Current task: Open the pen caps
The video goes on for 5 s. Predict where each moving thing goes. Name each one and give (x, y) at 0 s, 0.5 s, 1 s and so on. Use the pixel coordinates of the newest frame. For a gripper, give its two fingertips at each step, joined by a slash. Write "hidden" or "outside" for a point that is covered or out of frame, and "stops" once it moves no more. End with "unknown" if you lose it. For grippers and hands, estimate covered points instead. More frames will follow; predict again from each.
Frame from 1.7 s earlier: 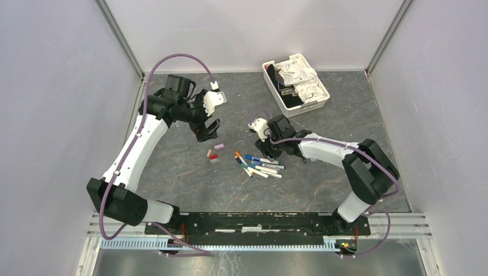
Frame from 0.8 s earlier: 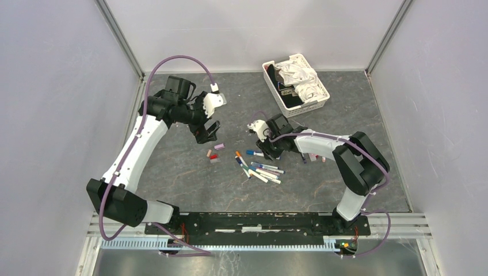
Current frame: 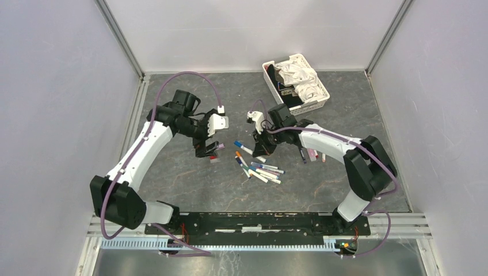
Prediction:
white marker with blue tip: (250, 152) (249, 154) (249, 155) (253, 157) (276, 151) (306, 144) (319, 149) stops
blue pen cap: (238, 144) hidden hidden hidden hidden hidden hidden (230, 155) stops
blue pen cap with white end: (255, 164) (255, 164) (255, 164) (255, 164) (255, 164) (255, 164) (255, 164) (255, 164) (255, 164) (256, 158) (257, 153)
robot's left gripper: (217, 134)/(218, 155) (231, 146)/(227, 160) (229, 154)/(229, 156) (227, 151)/(227, 154) (209, 146)/(209, 148) (221, 155)/(221, 157) (223, 151)/(223, 158) (226, 124)/(229, 141) (215, 109)/(224, 128) (213, 112)/(222, 131) (212, 114)/(221, 134)
robot's right gripper: (254, 154)/(254, 154) (246, 159)/(246, 159) (240, 160)/(241, 157) (240, 157)/(240, 157) (267, 155)/(267, 155) (305, 140)/(305, 140) (318, 140)/(318, 140) (315, 143)/(321, 143) (289, 142)/(295, 139) (267, 167)/(271, 162) (268, 161)/(270, 159)

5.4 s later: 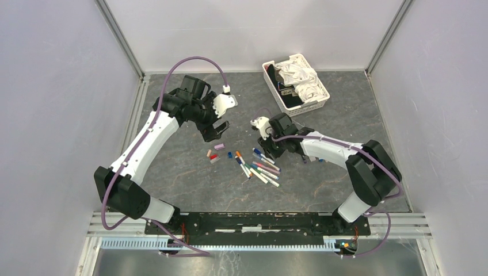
white marker with blue tip: (264, 156) (264, 156) (265, 153) (254, 150) (252, 153) (251, 155) hidden hidden (266, 156) (299, 145) (321, 150)
blue pen cap with white end: (256, 151) (256, 151) (257, 149) (247, 145) hidden hidden hidden hidden hidden hidden hidden
robot's left gripper: (212, 117)/(220, 137) (212, 119)/(220, 138) (212, 120)/(220, 139) (220, 134)/(223, 154) (233, 146)/(229, 165) (234, 157)/(231, 166) (232, 162)/(231, 165) (233, 159)/(232, 163) (213, 140)/(213, 144) (217, 155)/(217, 158) (221, 153)/(222, 160)
robot's right gripper: (266, 155)/(269, 151) (264, 154)/(267, 150) (265, 155)/(268, 152) (261, 150)/(261, 150) (245, 162)/(245, 162) (241, 163)/(241, 163) (241, 165)/(241, 164) (238, 165)/(238, 165) (250, 167)/(250, 167) (293, 138)/(293, 138) (310, 139)/(311, 139)

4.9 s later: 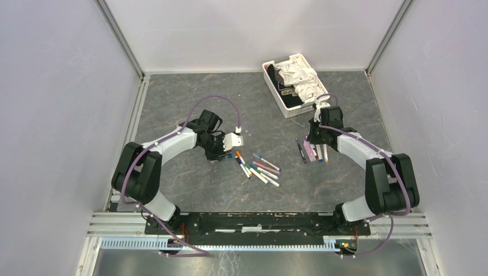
white marker with blue tip: (243, 168) (243, 168) (243, 168) (243, 168) (243, 168) hidden (240, 168) (234, 163) (230, 164) stops
blue pen cap: (238, 160) (238, 160) (238, 160) (238, 160) hidden hidden (233, 163) (225, 158) hidden hidden hidden
robot's left gripper: (221, 154)/(221, 159) (222, 132)/(225, 151) (212, 103)/(220, 124) (198, 99)/(211, 118) (202, 106)/(214, 124) (203, 108)/(214, 126) (205, 114)/(214, 133) (212, 136)/(212, 159) (222, 154)/(216, 173) (221, 162)/(220, 166) (221, 162)/(221, 163)
robot's right gripper: (310, 139)/(310, 139) (310, 142)/(315, 141) (298, 137)/(304, 135) (252, 163)/(255, 160) (241, 167)/(243, 165) (243, 168)/(245, 166) (243, 170)/(243, 170) (238, 159)/(238, 159) (231, 167)/(231, 167) (229, 168)/(229, 168) (224, 167)/(225, 166)

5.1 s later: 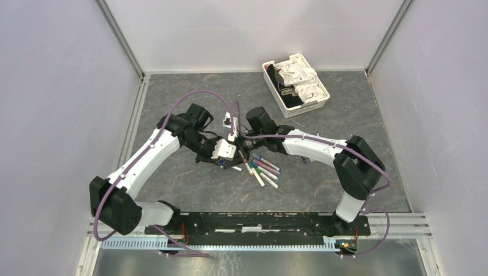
white marker with blue tip: (230, 165) (255, 165) hidden (303, 148) (303, 148) hidden hidden hidden (303, 148) (303, 148) hidden
orange pen cap: (240, 153) (240, 153) (240, 153) (240, 153) (240, 153) (240, 153) (239, 155) (236, 158) (234, 161) (234, 163) (228, 160)
robot's left gripper: (221, 162)/(220, 163) (204, 141)/(204, 142) (211, 162)/(211, 162) (213, 153)/(215, 163) (214, 121)/(219, 140) (198, 99)/(212, 116) (201, 105)/(214, 121) (199, 104)/(212, 120) (199, 105)/(212, 121) (202, 110)/(213, 128) (209, 136)/(210, 157)
robot's right gripper: (225, 166)/(225, 166) (246, 171)/(246, 171) (289, 140)/(289, 140) (301, 140)/(302, 140) (299, 141)/(302, 140) (268, 147)/(272, 145) (241, 154)/(243, 152) (242, 158)/(243, 157) (239, 166)/(241, 164) (245, 172)/(245, 172) (241, 165)/(241, 165)

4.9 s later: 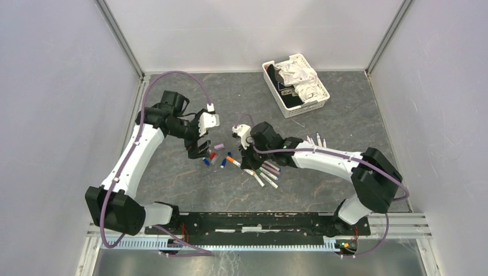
white marker with orange tip: (239, 165) (233, 168) (232, 170) (233, 168) (239, 170) (266, 171) (301, 151) (298, 150) (291, 152) stops
orange pen cap: (230, 159) (221, 162) hidden hidden hidden hidden hidden (210, 155) stops
robot's left gripper: (208, 134)/(211, 155) (219, 153)/(215, 173) (222, 163)/(220, 170) (222, 165)/(221, 168) (223, 163)/(222, 165) (210, 151)/(209, 153) (213, 150)/(214, 158) (216, 126)/(220, 145) (216, 126)/(220, 145) (215, 121)/(220, 141) (211, 108)/(219, 129)
robot's right gripper: (242, 166)/(242, 166) (233, 168)/(233, 168) (231, 170)/(231, 170) (226, 172)/(228, 169) (229, 168)/(229, 168) (257, 168)/(257, 168) (297, 145)/(297, 145) (294, 144)/(294, 144) (285, 147)/(288, 146) (283, 147)/(289, 145) (256, 167)/(260, 164)

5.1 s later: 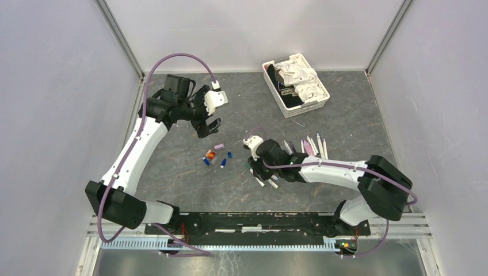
white marker with green tip: (255, 175) (253, 176) (250, 177) (239, 168) (237, 166) (236, 166) (236, 165) (253, 171) (278, 155) (290, 148) (295, 146)
green pen cap: (249, 166) hidden (239, 170) (230, 161) (227, 160) (225, 160) (224, 161) hidden hidden hidden (226, 159)
robot's left gripper: (211, 109)/(218, 130) (210, 111)/(218, 132) (213, 123)/(218, 143) (217, 145)/(216, 165) (221, 160)/(219, 169) (221, 168)/(221, 170) (223, 164)/(223, 165) (211, 150)/(211, 151) (210, 160)/(210, 161) (215, 151)/(217, 157) (211, 133)/(216, 149)
robot's right gripper: (254, 173)/(258, 170) (253, 179)/(256, 176) (253, 179)/(253, 178) (242, 167)/(242, 167) (236, 173)/(236, 173) (235, 171)/(235, 171) (229, 169)/(229, 168) (245, 173)/(245, 172) (273, 156)/(274, 155) (291, 148)/(291, 148) (294, 144)/(295, 144)

